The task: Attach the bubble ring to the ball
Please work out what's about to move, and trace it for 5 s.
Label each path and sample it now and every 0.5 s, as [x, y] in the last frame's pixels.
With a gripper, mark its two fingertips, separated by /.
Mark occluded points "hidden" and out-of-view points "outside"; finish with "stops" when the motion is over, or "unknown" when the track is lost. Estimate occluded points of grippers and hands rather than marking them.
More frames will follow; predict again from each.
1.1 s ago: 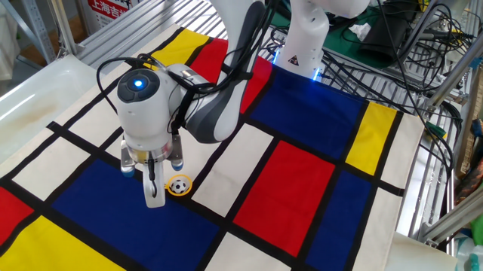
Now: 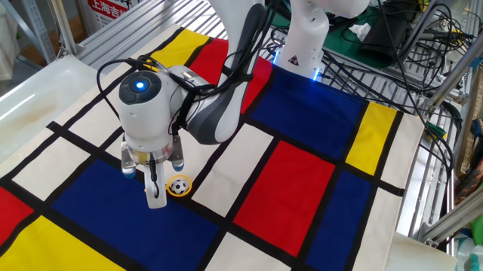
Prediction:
gripper: [159, 188]/[159, 190] [159, 188]/[159, 190] [159, 188]/[159, 190] [157, 175]/[160, 204] [165, 171]/[174, 199] [175, 159]/[190, 185] [177, 157]/[193, 183] stops

